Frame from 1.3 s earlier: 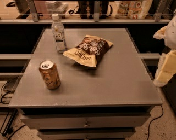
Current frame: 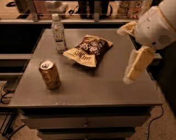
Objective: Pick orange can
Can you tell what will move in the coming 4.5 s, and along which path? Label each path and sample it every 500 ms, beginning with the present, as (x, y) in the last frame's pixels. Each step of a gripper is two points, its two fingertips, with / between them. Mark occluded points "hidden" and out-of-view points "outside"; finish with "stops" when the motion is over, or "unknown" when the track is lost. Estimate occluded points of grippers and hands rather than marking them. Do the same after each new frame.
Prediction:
robot gripper: (118, 32)/(126, 82) (106, 34)/(114, 82) (95, 37)/(102, 81) (83, 38)/(91, 81) (71, 39)/(80, 81) (60, 39)/(70, 81) (53, 44)/(63, 83) (49, 52)/(59, 87) (41, 60)/(49, 87) (40, 60)/(45, 82)

